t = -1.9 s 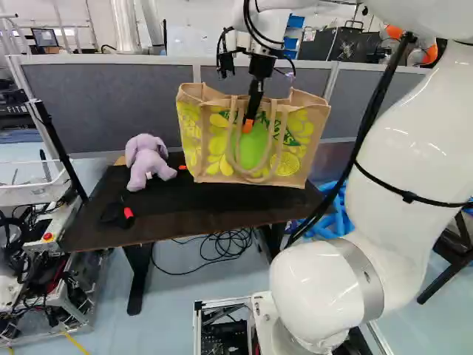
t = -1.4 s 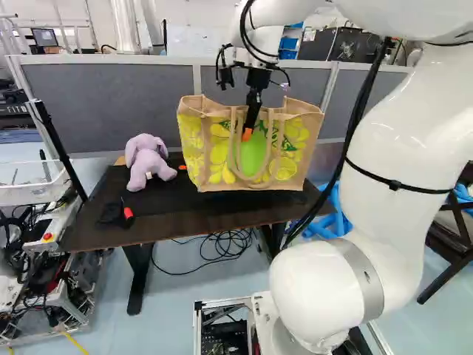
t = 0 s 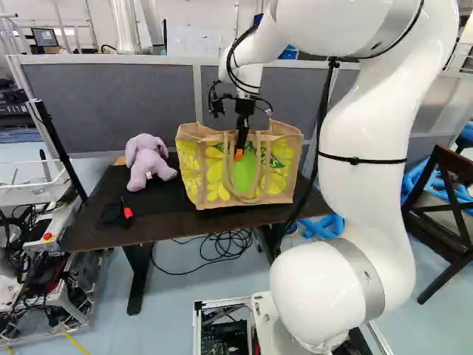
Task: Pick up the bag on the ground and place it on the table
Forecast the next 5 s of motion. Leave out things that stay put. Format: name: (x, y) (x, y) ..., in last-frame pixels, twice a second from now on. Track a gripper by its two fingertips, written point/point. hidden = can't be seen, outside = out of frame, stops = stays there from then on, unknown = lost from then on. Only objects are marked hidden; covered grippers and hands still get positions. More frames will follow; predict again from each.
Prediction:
lemon-print jute tote bag: (238, 166) (236, 172) (234, 175) (234, 175) (234, 175) (234, 175) (234, 175) (234, 175) (235, 170) (237, 162) (239, 154)
robot's right gripper: (236, 160)/(236, 159) (236, 161)/(235, 160) (238, 163)/(234, 153) (239, 160)/(234, 147) (241, 153)/(236, 140) (245, 144)/(239, 132) (247, 135)/(240, 123) stops

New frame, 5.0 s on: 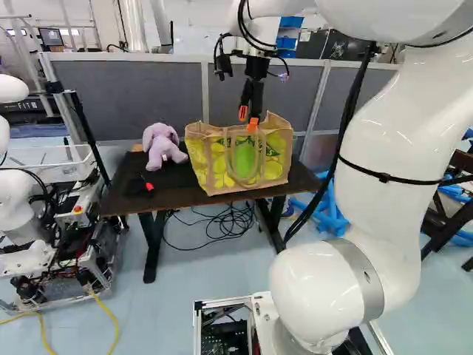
lemon-print jute tote bag: (239, 154) (237, 146) (236, 139) stops
robot's right gripper: (247, 133)/(241, 121) (247, 133)/(241, 121) (247, 133)/(241, 121) (247, 133)/(241, 121) (247, 133)/(241, 121) (247, 135)/(242, 122) (245, 140)/(244, 125) (243, 146)/(247, 128) (241, 152)/(252, 132) (241, 156)/(258, 137) (241, 159)/(264, 142)

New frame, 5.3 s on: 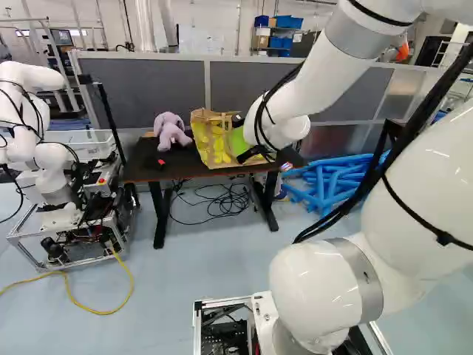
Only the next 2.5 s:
robot's right gripper: (241, 159)/(267, 146) (242, 159)/(271, 150) (243, 159)/(274, 154) (244, 159)/(276, 157) stops

